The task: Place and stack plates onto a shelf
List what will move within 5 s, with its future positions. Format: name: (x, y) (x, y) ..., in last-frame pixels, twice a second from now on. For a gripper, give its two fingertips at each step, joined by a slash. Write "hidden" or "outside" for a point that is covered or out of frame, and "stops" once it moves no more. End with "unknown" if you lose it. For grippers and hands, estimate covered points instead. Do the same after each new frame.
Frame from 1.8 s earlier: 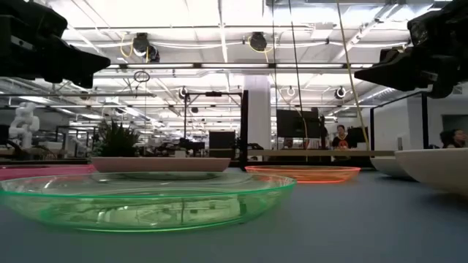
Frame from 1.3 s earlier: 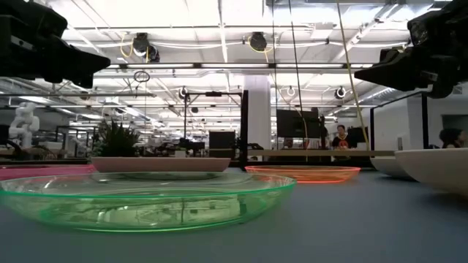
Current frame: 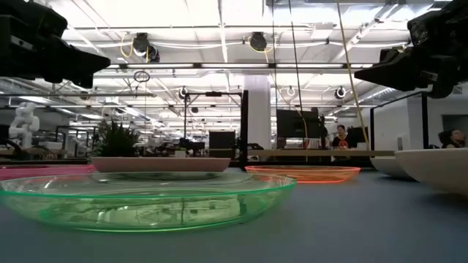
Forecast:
robot's left gripper: (108, 62)/(108, 62) (108, 62)/(108, 62) (108, 62)/(108, 62) (108, 62)/(108, 62) (108, 62)/(108, 62) (108, 62)/(108, 62) (108, 63)/(108, 62) (108, 62)/(108, 62) (108, 63)/(108, 62) (109, 58)/(109, 58) (116, 15)/(116, 15)
robot's right gripper: (356, 85)/(356, 85) (356, 83)/(356, 83) (356, 84)/(356, 84) (356, 84)/(356, 84) (355, 69)/(355, 69) (346, 33)/(346, 33) outside outside outside outside outside

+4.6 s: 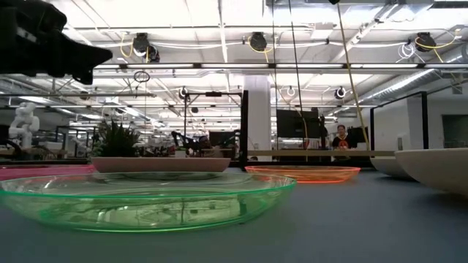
robot's left gripper: (112, 53)/(111, 53) (120, 7)/(120, 7) outside outside outside outside outside outside outside outside outside
robot's right gripper: outside outside outside outside outside outside (462, 11)/(463, 12) outside outside outside outside

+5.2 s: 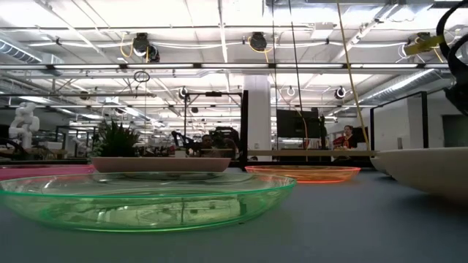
beige plate: (455, 172) (433, 57) (398, 18) (359, 2) (336, 7) (326, 16) (316, 25) (320, 46) (341, 85) (340, 105) (349, 119)
robot's right gripper: outside outside outside outside (355, 8)/(355, 8) (336, 11)/(336, 11) (339, 42)/(339, 42) (348, 63)/(348, 63) (377, 93)/(377, 93) (366, 120)/(366, 120) (380, 131)/(380, 131)

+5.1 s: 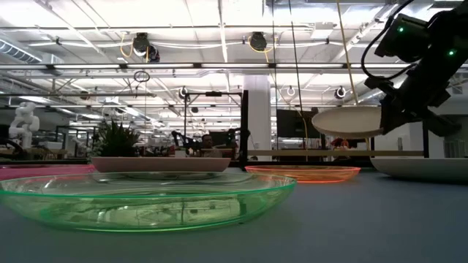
beige plate: (351, 122) (361, 133) (366, 136) (371, 139) (376, 142) (359, 138) (350, 139) (348, 142) (352, 141) (356, 139) (360, 138)
robot's right gripper: (382, 133)/(382, 133) (393, 140)/(393, 140) (397, 143)/(398, 143) (394, 147)/(397, 150) (376, 140)/(385, 148) (380, 144)/(382, 145) (378, 142)/(379, 143) (381, 141)/(383, 143) (384, 142)/(384, 142) (389, 144)/(390, 145) (393, 144)/(393, 145)

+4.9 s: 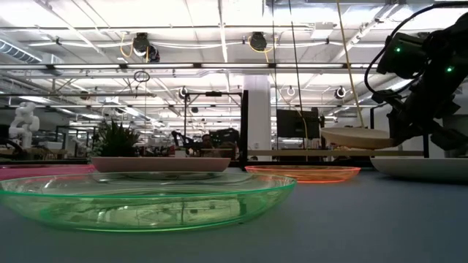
robot's left gripper: outside outside outside outside outside outside outside outside (95, 47)/(101, 42) (37, 102)/(47, 99) (49, 130)/(54, 131)
robot's right gripper: (393, 144)/(393, 145) (392, 143)/(393, 144) (389, 140)/(395, 146) (387, 139)/(397, 147) (381, 134)/(391, 142) (364, 115)/(372, 125) (344, 75)/(348, 87) (342, 45)/(345, 59) (339, 14)/(341, 26) (334, 12)/(335, 25) (331, 18)/(332, 30)

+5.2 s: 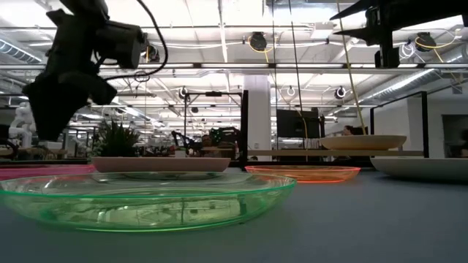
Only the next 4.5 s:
translucent pink plate: (31, 173) (31, 173) (31, 173) (36, 172) (42, 171) (48, 169) (73, 135) (94, 103) (144, 79) (200, 37)
opaque pale pink plate: (161, 167) (161, 167) (161, 167) (166, 167) (172, 167) (179, 167) (194, 167) (205, 167) stops
translucent orange plate: (303, 174) (303, 174) (303, 174) (303, 174) (303, 174) (303, 174) (317, 174) (329, 174) stops
robot's left gripper: (39, 140)/(49, 141) (24, 162)/(36, 164) (22, 171)/(34, 173) (39, 172)/(52, 172) (46, 171)/(51, 170) (47, 170)/(48, 170) (46, 137)/(46, 136) (85, 96)/(85, 96) (117, 88)/(117, 88) (176, 53)/(176, 53)

